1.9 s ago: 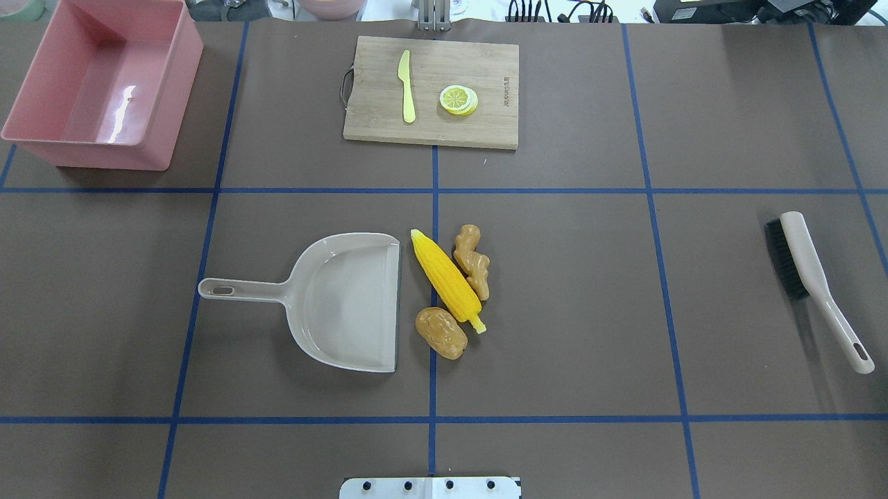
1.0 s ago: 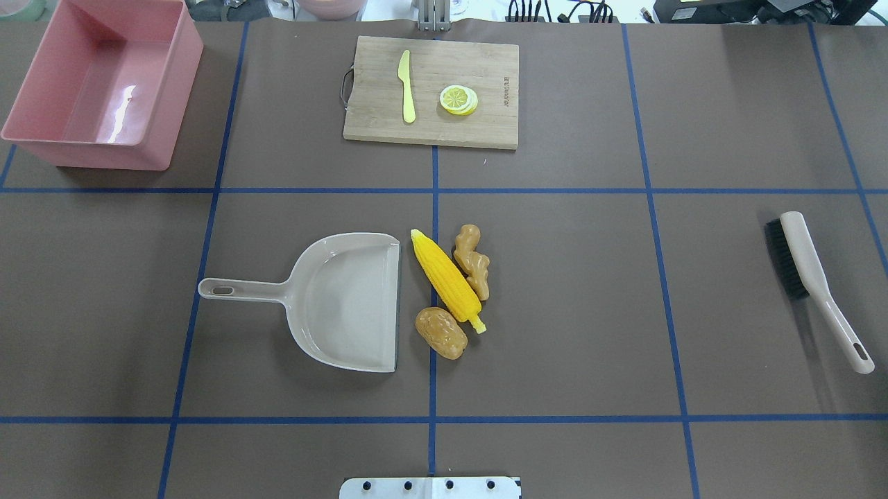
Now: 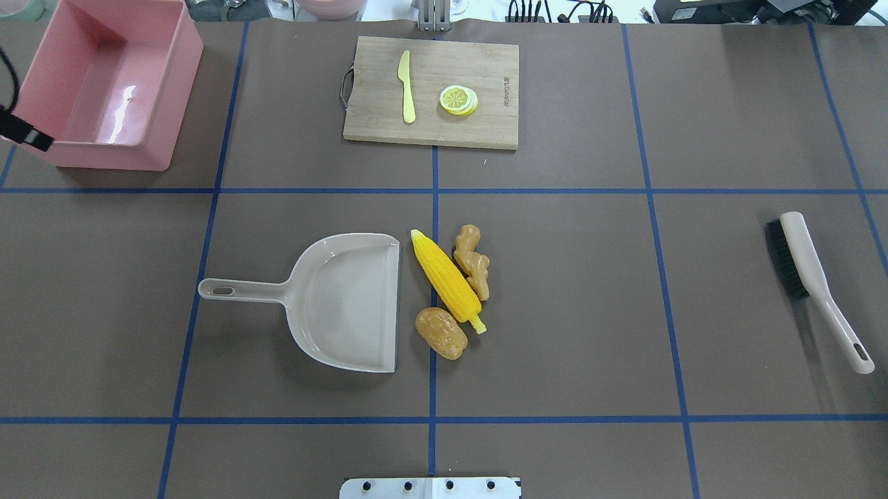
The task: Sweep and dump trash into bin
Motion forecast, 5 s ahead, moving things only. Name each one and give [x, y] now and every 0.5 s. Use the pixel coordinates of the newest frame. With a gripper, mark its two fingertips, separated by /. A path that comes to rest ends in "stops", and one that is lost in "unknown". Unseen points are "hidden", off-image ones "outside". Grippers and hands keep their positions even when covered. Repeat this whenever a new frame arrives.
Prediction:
beige brush with black bristles: [816, 284] [816, 284] [816, 284] [816, 284] [816, 284] [816, 284] [816, 284] [816, 284] [816, 284] [818, 282] [762, 287]
robot's left gripper: [13, 118]/[53, 143] [140, 119]/[167, 155] [196, 144]/[212, 188] [213, 169]/[223, 218] [261, 218]/[268, 272] [255, 235]/[256, 292] [247, 249]/[244, 304] [260, 245]/[257, 298] [265, 249]/[261, 301] [271, 255]/[266, 307] [273, 260]/[269, 311]
robot's right gripper: outside outside outside outside [875, 237]/outside [840, 281]/outside [838, 305]/[887, 311] [816, 311]/[865, 317] [807, 338]/[855, 342] [822, 349]/[845, 351] [786, 353]/[802, 352]

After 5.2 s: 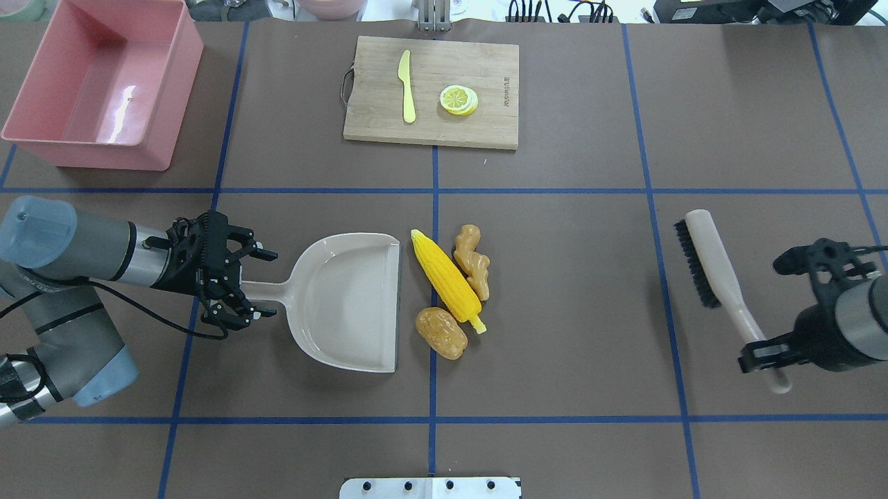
beige brush with black bristles: [727, 291] [602, 302] [542, 296] [512, 299] [482, 303] [452, 306] [435, 310] [457, 312] [478, 314] [459, 336] [433, 353]
yellow corn cob: [447, 279] [447, 279] [446, 279] [436, 286] [427, 292] [414, 298] [402, 302] [406, 300] [410, 298] [404, 305] [378, 321]
tan ginger root: [473, 261] [473, 261] [472, 261] [458, 264] [444, 267] [427, 271] [412, 275] [417, 272] [422, 268] [411, 274] [384, 284]
brown potato: [441, 333] [441, 333] [441, 333] [435, 338] [430, 343] [422, 353] [412, 367] [414, 367] [415, 366] [414, 367] [400, 395]
robot's right gripper: [741, 366]/[757, 363] [615, 378]/[632, 373] [550, 365]/[568, 361] [524, 358]/[541, 354] [489, 363]/[506, 360] [454, 375]/[471, 372] [437, 372]/[454, 369] [501, 357]/[519, 353] [504, 370]/[520, 365] [470, 403]/[486, 398] [438, 426]/[456, 421]

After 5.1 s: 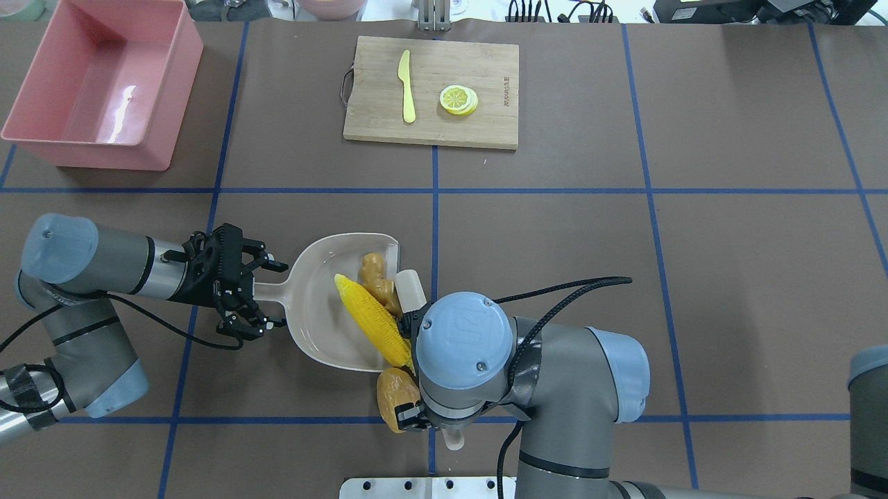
beige dustpan: [330, 299] [330, 299] [330, 299] [330, 299] [330, 299] [330, 299] [331, 298] [331, 295] [324, 297] [307, 313] [285, 320]
beige brush with black bristles: [429, 355] [447, 333] [491, 316] [490, 357] [478, 386] [464, 400] [457, 405] [452, 408] [449, 403] [457, 385] [482, 349]
yellow corn cob: [375, 323] [365, 334] [365, 334] [365, 334] [365, 334] [365, 334] [368, 333] [369, 310] [361, 278] [345, 284] [324, 291]
tan ginger root: [380, 286] [387, 287] [387, 288] [387, 288] [387, 288] [387, 288] [390, 286] [399, 265] [410, 236] stops
robot's left gripper: [287, 272]/[285, 323] [287, 272]/[285, 323] [287, 272]/[285, 323] [286, 273]/[285, 323] [286, 272]/[285, 322] [286, 273]/[285, 323] [288, 278]/[287, 319] [290, 291]/[290, 309] [279, 295]/[278, 313] [262, 305]/[260, 323] [240, 313]/[237, 332]
robot's right gripper: [437, 426]/[454, 421] [457, 403]/[474, 397] [509, 383]/[526, 377] [504, 433]/[524, 428] [503, 476]/[523, 468] [518, 471]/[532, 454] [531, 445]/[536, 424] [532, 429]/[531, 409] [525, 414]/[524, 395] [533, 396]/[531, 377] [557, 359]/[555, 341]

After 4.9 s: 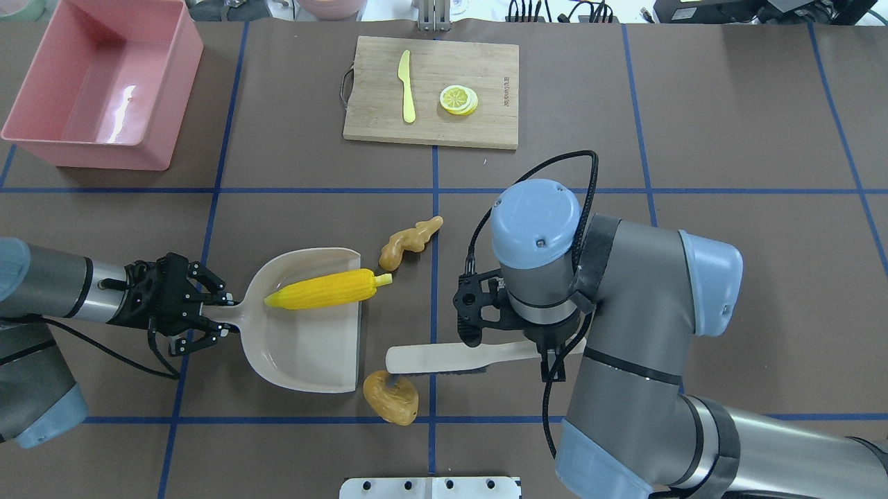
beige dustpan: [289, 319] [267, 327] [261, 326] [261, 326] [261, 326] [261, 326] [261, 326] [261, 326] [261, 324] [265, 319] [265, 306]
beige brush with black bristles: [479, 355] [507, 316] [542, 321] [512, 367] [483, 412] [457, 401] [445, 361] [444, 321] [464, 287] [535, 283] [518, 340]
yellow corn cob: [327, 290] [305, 298] [300, 297] [300, 297] [300, 297] [300, 297] [300, 297] [300, 297] [301, 297] [306, 295] [307, 282]
brown potato: [391, 398] [404, 382] [405, 381] [405, 381] [405, 381] [406, 373] [408, 349] [408, 328] stops
robot's left gripper: [244, 311]/[241, 330] [221, 318]/[217, 337] [214, 309]/[209, 340] [210, 297]/[201, 350] [210, 296]/[201, 349] [210, 294]/[203, 346] [211, 293]/[205, 345] [214, 292]/[207, 344] [217, 277]/[213, 327] [220, 271]/[217, 316] [220, 269]/[219, 305]
robot's right gripper: [552, 366]/[550, 348] [576, 323]/[575, 305] [627, 337]/[626, 319] [611, 392]/[611, 372] [572, 434]/[570, 414] [530, 421]/[529, 402] [517, 382]/[518, 366] [516, 343]/[517, 327] [527, 304]/[530, 289] [597, 328]/[605, 314] [556, 424]/[574, 416]

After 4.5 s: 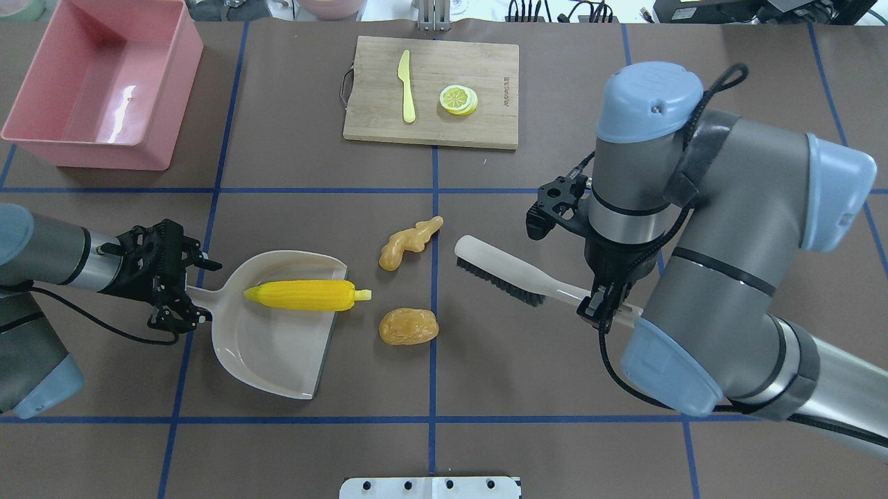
beige dustpan: [265, 319] [265, 305] [266, 292] [268, 279] [271, 267] [271, 263] [273, 263] [276, 261] [282, 261] stops
beige brush with black bristles: [538, 284] [517, 342] [493, 384] [463, 397] [436, 409] [427, 415] [418, 419] [412, 410] [392, 394] [375, 384] [368, 377]
yellow corn cob: [307, 295] [307, 281] [307, 266] [309, 249] [311, 235] [311, 231] stops
brown potato: [408, 327] [408, 327] [405, 328] [398, 332] [390, 336] [386, 338] [384, 340] [382, 339] [372, 338] [362, 338] [357, 338]
robot's left gripper: [220, 271]/[217, 316] [220, 269]/[219, 305] [214, 261]/[214, 289] [215, 253]/[217, 282] [222, 242]/[225, 269] [224, 240]/[227, 266] [225, 233]/[229, 270] [229, 230]/[233, 264] [233, 232]/[237, 261] [237, 237]/[241, 266] [236, 248]/[240, 275]
robot's right gripper: [597, 332]/[606, 318] [554, 428]/[572, 420] [487, 450]/[506, 447] [444, 468]/[464, 467] [430, 487]/[450, 486] [417, 497]/[437, 497] outside [394, 491]/[414, 494] [366, 468]/[385, 471] [345, 458]/[365, 463] [331, 453]/[350, 459]

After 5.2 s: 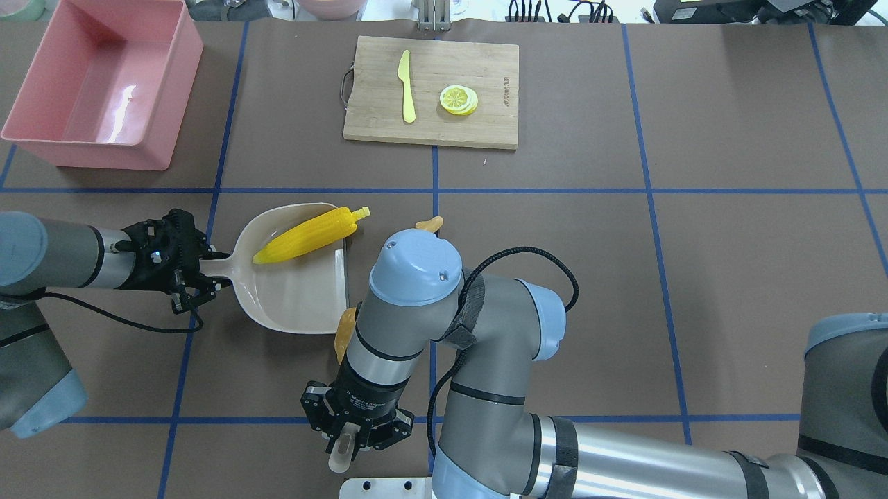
beige dustpan: [280, 269] [278, 271] [276, 274] [272, 283] [267, 296] [267, 303] stops
beige brush with black bristles: [365, 374] [375, 366] [389, 352] [404, 344] [410, 350] [413, 363] [419, 371] [414, 362] [381, 348] [367, 344] [317, 335]
yellow corn cob: [311, 236] [302, 236] [297, 237] [295, 245] [295, 257] [297, 263] stops
robot's left gripper: [227, 258]/[230, 283] [219, 269]/[221, 291] [219, 276]/[220, 294] [213, 280]/[214, 299] [212, 293]/[211, 311] stops
robot's right gripper: [329, 452]/[348, 458] [326, 449]/[346, 455] [354, 431]/[374, 438] [364, 421]/[384, 428] [371, 429]/[392, 437] [369, 436]/[389, 444] [382, 453]/[402, 462] [380, 443]/[400, 452] [348, 426]/[367, 434] [336, 422]/[355, 430] [280, 415]/[300, 423]

